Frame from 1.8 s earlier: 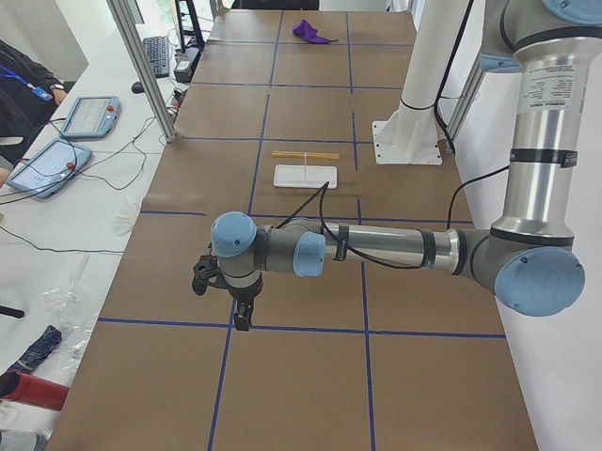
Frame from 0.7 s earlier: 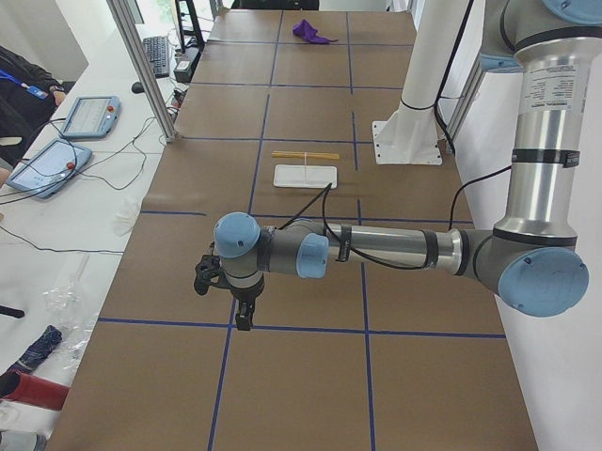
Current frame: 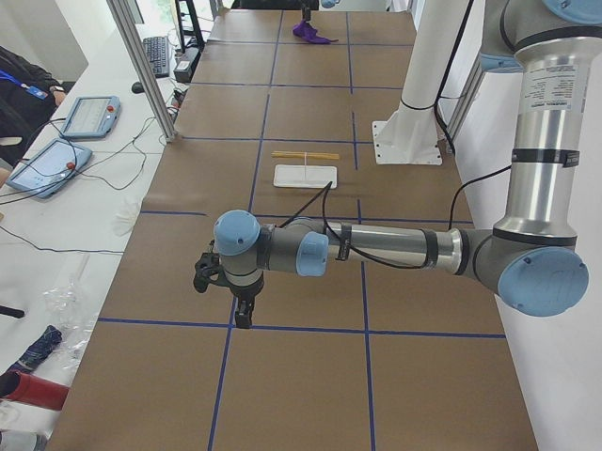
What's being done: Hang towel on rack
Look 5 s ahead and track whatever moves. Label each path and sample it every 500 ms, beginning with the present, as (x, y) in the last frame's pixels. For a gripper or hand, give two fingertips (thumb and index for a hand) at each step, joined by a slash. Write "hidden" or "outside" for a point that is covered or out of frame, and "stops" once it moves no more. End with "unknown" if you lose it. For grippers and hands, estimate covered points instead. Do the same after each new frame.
purple towel: (310, 33) (310, 33) (301, 29) (290, 24) (279, 32) (267, 46) (256, 59) (261, 66) (268, 73) (274, 76) (281, 76)
robot's left gripper: (248, 322)/(255, 289) (247, 319)/(254, 287) (246, 316)/(254, 284) (243, 313)/(252, 281) (223, 290)/(237, 260) (219, 280)/(234, 250) (211, 272)/(227, 243) (205, 245)/(219, 217) (216, 209)/(223, 181) (236, 169)/(233, 141) (258, 136)/(249, 111)
robot's right gripper: (308, 28)/(305, 21) (310, 33)/(307, 26) (307, 32)/(306, 31) (295, 20)/(295, 20) (276, 7)/(275, 7) (259, 18)/(259, 18) (255, 44)/(255, 44) (261, 55)/(261, 55) (268, 53)/(268, 54) (281, 60)/(280, 61) (286, 59)/(285, 60)

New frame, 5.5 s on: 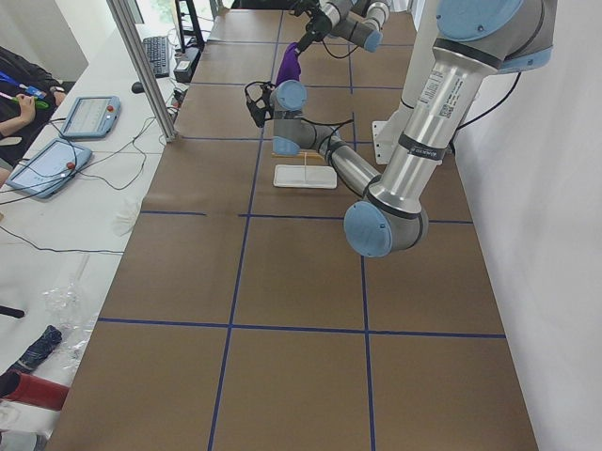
purple towel: (287, 77) (288, 78) (290, 78) (292, 79) (291, 92) (290, 105) (290, 118) (277, 114) (279, 116) (295, 123) (309, 131)
robot's left gripper: (276, 118)/(265, 95) (282, 111)/(272, 89) (282, 110)/(273, 91) (279, 102)/(278, 101) (279, 101)/(278, 101) (279, 101)/(278, 100) (277, 94)/(277, 93) (269, 75)/(269, 74) (271, 71)/(270, 71) (284, 85)/(284, 84) (295, 111)/(295, 110)
robot's right gripper: (289, 60)/(289, 60) (291, 61)/(291, 61) (293, 59)/(292, 60) (293, 59)/(293, 60) (294, 59)/(294, 60) (305, 51)/(298, 59) (310, 48)/(302, 55) (286, 30)/(282, 33) (276, 23)/(274, 20) (284, 23)/(281, 15) (293, 10)/(289, 0)

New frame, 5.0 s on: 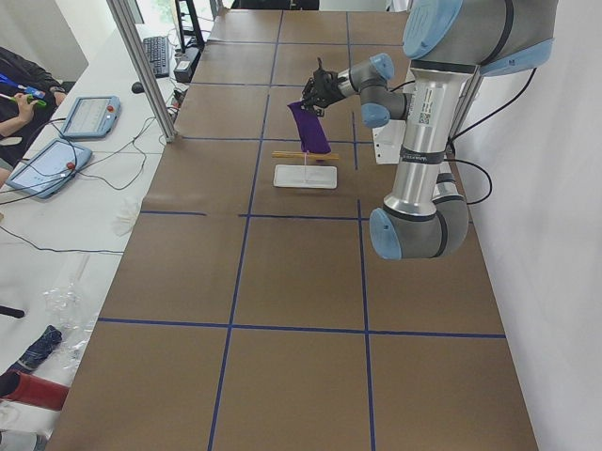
purple towel: (309, 130) (307, 144) (305, 157) (307, 168) stops
human hand on the left: (19, 94)/(31, 97) (17, 93)/(29, 97) (13, 92)/(26, 97) (7, 89)/(19, 95) (10, 91)/(23, 97) (15, 94)/(27, 99) (20, 96)/(32, 101) (24, 98)/(35, 103) (27, 101)/(39, 105) stops
robot's left gripper: (295, 109)/(295, 108) (296, 140)/(296, 140) (295, 164)/(295, 164) (297, 182)/(294, 172) (302, 195)/(295, 174) (290, 199)/(287, 181) (278, 205)/(282, 187) (286, 209)/(292, 188) (259, 231)/(272, 210) (239, 295)/(252, 267) (252, 326)/(260, 292)
robot's right gripper: (293, 11)/(289, 1) (298, 6)/outside (299, 7)/outside (302, 9)/outside (302, 9)/(297, 0) (303, 8)/outside stops

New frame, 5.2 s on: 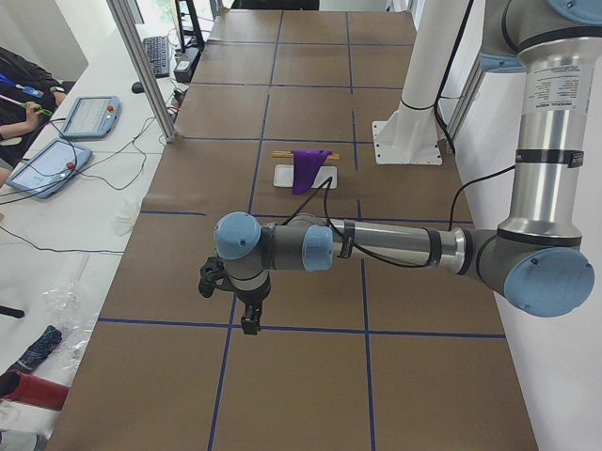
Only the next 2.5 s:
human hand on the left: (29, 103)/(40, 107) (18, 95)/(28, 100) (6, 87)/(16, 93) outside outside outside

